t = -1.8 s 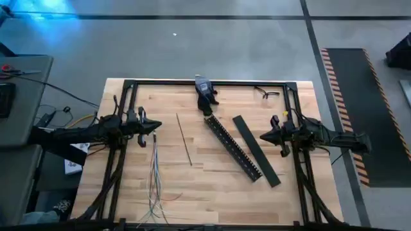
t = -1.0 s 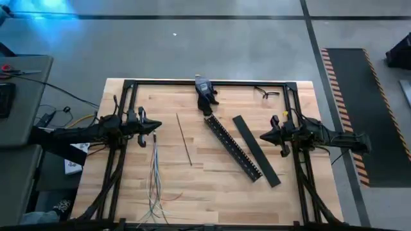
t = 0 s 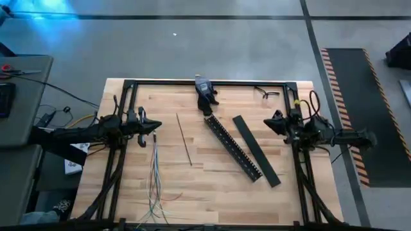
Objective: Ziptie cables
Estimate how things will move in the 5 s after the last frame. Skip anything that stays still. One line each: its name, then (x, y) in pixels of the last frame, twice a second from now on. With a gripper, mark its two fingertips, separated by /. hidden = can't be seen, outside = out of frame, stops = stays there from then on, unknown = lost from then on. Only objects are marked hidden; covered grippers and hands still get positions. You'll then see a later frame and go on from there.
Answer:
black slotted cable duct: (232, 148) (232, 148) (233, 148) (234, 148) (233, 146) (227, 130) (222, 119) (219, 115) stops
flat black duct cover: (256, 151) (256, 151) (256, 151) (256, 151) (259, 148) (266, 137) (269, 133) stops
right gripper: (263, 120)/(263, 122) (240, 131)/(236, 139) (237, 136)/(231, 144) (234, 141)/(226, 149) (232, 141)/(226, 147) (228, 126)/(225, 133) (223, 116)/(222, 123) (219, 110)/(219, 120) (212, 115)/(212, 127) (196, 137)/(191, 147) (190, 148)/(184, 153)

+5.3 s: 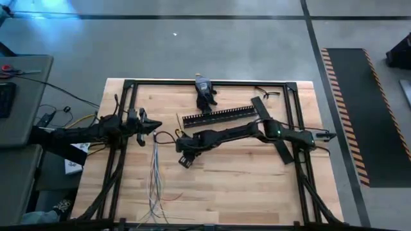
black zip tie: (184, 139) (190, 158) (203, 174) (208, 178) (209, 179) (208, 179) (207, 180) (208, 179) (209, 179) (214, 177) (214, 179)
right gripper: (189, 151)/(185, 153) (201, 166)/(198, 168) (212, 184)/(210, 186) (217, 188)/(215, 190) (219, 189)/(217, 191) (217, 190)/(214, 193) (217, 190)/(212, 194) (219, 189)/(214, 193) (221, 190)/(218, 192) (228, 185)/(226, 187) (230, 186)/(227, 188)

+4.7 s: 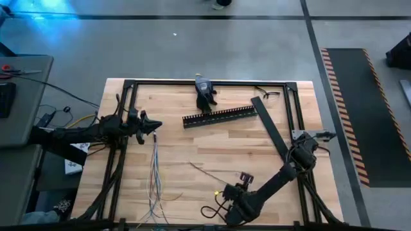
left gripper: (162, 123)/(162, 124) (162, 123)/(162, 124) (162, 123)/(162, 124) (162, 123)/(162, 124) (162, 123)/(162, 125) (162, 124)/(162, 126) (162, 126)/(162, 128) (154, 133)/(148, 140) (159, 135)/(151, 140) (159, 136)/(154, 140) (163, 138)/(161, 140)
right gripper: (230, 185)/(228, 187) (229, 187)/(227, 189) (230, 187)/(226, 190) (230, 187)/(226, 191) (228, 181)/(221, 188) (214, 156)/(211, 166) (201, 137)/(200, 147) (200, 135)/(198, 144) (198, 132)/(198, 141) (200, 135)/(200, 145) (201, 138)/(201, 147)

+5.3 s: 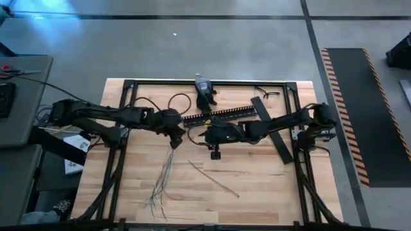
bundle of multicolored wires: (164, 176) (168, 176) (169, 176) (186, 176) (195, 177) (197, 178) (197, 181) (196, 184) (200, 183) (204, 181) (205, 180)
left gripper: (177, 140)/(175, 142) (187, 144)/(186, 146) (191, 144)/(188, 148) (197, 149)/(187, 160) (196, 155)/(185, 163) (196, 159)/(189, 163) (196, 163)/(192, 164) (195, 164)/(193, 165) (196, 160)/(193, 162) (197, 156)/(194, 158) (200, 156)/(197, 159)
right gripper: (198, 135)/(198, 144) (197, 136)/(197, 144) (196, 141)/(196, 142) (220, 150)/(221, 152) (231, 156)/(232, 157) (234, 160)/(235, 162) (232, 169)/(233, 170) (232, 174)/(233, 176) (240, 167)/(241, 169) (242, 164)/(246, 167) (235, 163)/(244, 169)

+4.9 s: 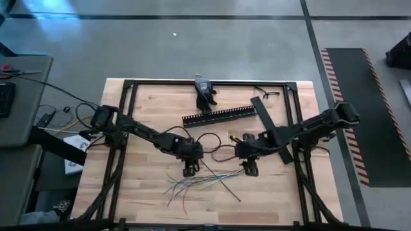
left gripper: (200, 158)/(197, 160) (203, 148)/(198, 151) (194, 142)/(189, 148) (191, 147)/(187, 151) stops
right gripper: (240, 164)/(247, 169) (218, 160)/(229, 168) (205, 149)/(207, 155) (201, 151)/(203, 158) (198, 152)/(200, 158) (195, 152)/(197, 158) (195, 151)/(197, 157) (197, 150)/(200, 156) (200, 154)/(203, 160) (199, 156)/(203, 161) (195, 154)/(197, 160)

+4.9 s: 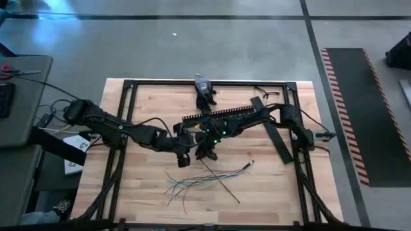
black zip tie: (220, 181) (221, 182) (223, 183) (222, 181) (221, 175) (220, 169) stops
left gripper: (190, 148)/(187, 152) (190, 148)/(187, 152) (190, 148)/(187, 152) (190, 148)/(187, 152) (195, 153)/(193, 156) (201, 157)/(199, 159) (208, 174)/(207, 176) (209, 181)/(208, 183) (208, 182)/(207, 184) (205, 177)/(204, 179) (203, 176)/(202, 179)
right gripper: (195, 154)/(197, 160) (195, 155)/(198, 162) (197, 160)/(200, 165) (197, 160)/(198, 162) (207, 153)/(209, 155) (218, 147)/(219, 149) (222, 147)/(224, 149) (226, 145)/(228, 147) (227, 141)/(233, 147) (230, 150)/(231, 163) (224, 171)/(226, 185)

